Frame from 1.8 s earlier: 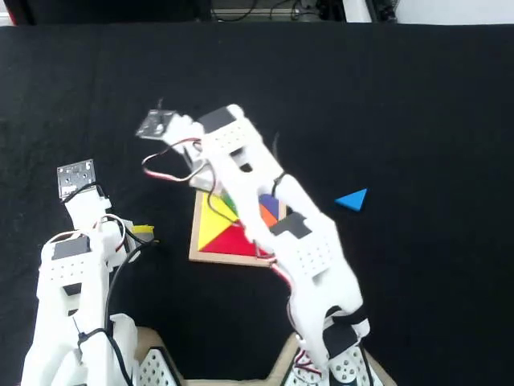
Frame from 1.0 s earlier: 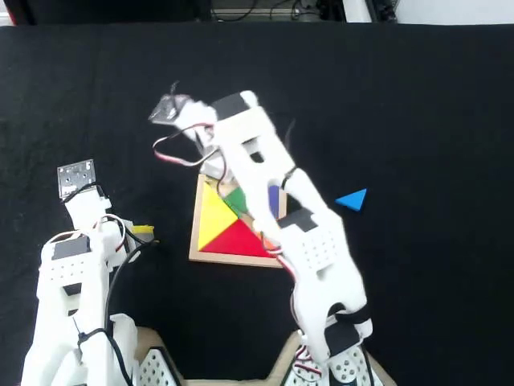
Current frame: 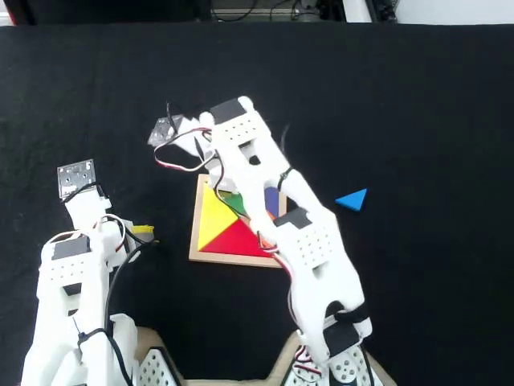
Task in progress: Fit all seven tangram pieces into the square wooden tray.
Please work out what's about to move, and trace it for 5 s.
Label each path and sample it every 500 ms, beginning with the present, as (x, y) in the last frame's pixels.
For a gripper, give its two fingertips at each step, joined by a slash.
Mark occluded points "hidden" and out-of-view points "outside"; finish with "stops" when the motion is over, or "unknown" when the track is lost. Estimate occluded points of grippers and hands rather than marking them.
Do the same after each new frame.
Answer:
square wooden tangram tray: (239, 220) (239, 220) (239, 220) (240, 220) (236, 215) (227, 207) stops
right gripper: (230, 190)/(234, 183) (230, 189)/(234, 183) (231, 189)/(235, 183) (234, 184)/(238, 177) (228, 179)/(232, 173) (221, 170)/(224, 163) (248, 165)/(252, 159) (314, 164)/(320, 158) (362, 190)/(369, 183) (382, 199)/(392, 188) (374, 211)/(386, 195)

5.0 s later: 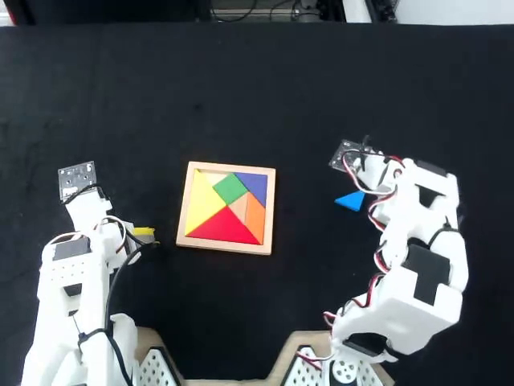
blue triangle piece: (353, 200) (339, 196) (331, 194) hidden hidden (326, 183) (326, 183) (310, 178) (270, 166) (230, 154) (206, 146)
right gripper: (374, 211)/(386, 195) (352, 207)/(362, 187) (334, 202)/(341, 180) (325, 197)/(334, 176) (324, 193)/(333, 174) (327, 191)/(330, 174) (328, 190)/(330, 175) (312, 185)/(315, 171) (274, 174)/(276, 159) (235, 163)/(237, 148) (212, 163)/(213, 148)

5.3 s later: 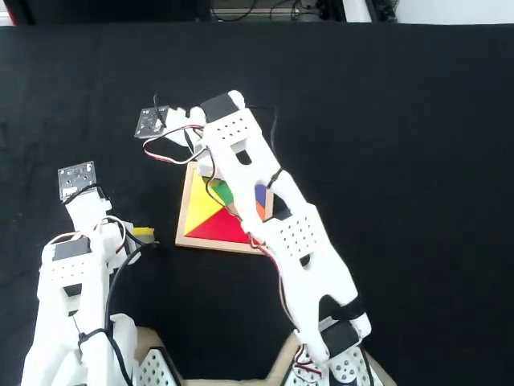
left gripper: (104, 236)/(154, 230) (104, 236)/(154, 230) (104, 236)/(154, 230) (104, 236)/(154, 230) (104, 236)/(154, 230) (104, 236)/(154, 230) (104, 236)/(154, 230) (104, 236)/(154, 230) (82, 189)/(143, 181) (55, 142)/(129, 133) (41, 157)/(122, 148)
right gripper: (212, 175)/(213, 160) (206, 182)/(207, 167) (206, 182)/(210, 164) (250, 172)/(257, 159) (277, 170)/(285, 160) (271, 174)/(279, 166) (268, 171)/(276, 163) (310, 139)/(319, 132) (332, 157)/(357, 150) (359, 166)/(398, 158) (369, 145)/(414, 138)

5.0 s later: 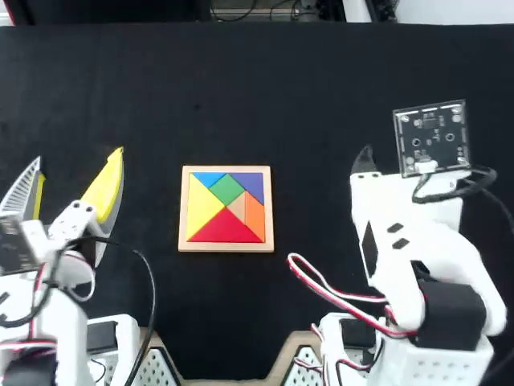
left gripper: (41, 157)/(122, 148) (61, 170)/(134, 165) (92, 205)/(151, 197) (108, 246)/(162, 241) (115, 256)/(156, 258) (106, 260)/(116, 259) (109, 259)/(117, 258) (111, 259)/(118, 258) stops
right gripper: (369, 145)/(414, 138) (355, 170)/(395, 162) (332, 195)/(365, 190) (319, 225)/(344, 221) (316, 245)/(332, 241) (317, 250)/(326, 247) (321, 251)/(329, 249) (325, 252)/(333, 250) (326, 253)/(334, 251) (319, 253)/(327, 251) (312, 254)/(320, 251)

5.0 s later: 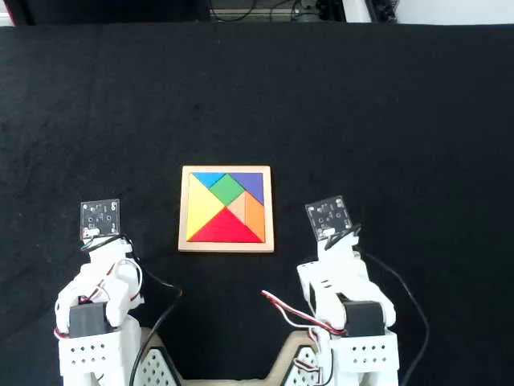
right gripper: (312, 254)/(320, 251) (319, 253)/(327, 250) (325, 253)/(333, 250) stops

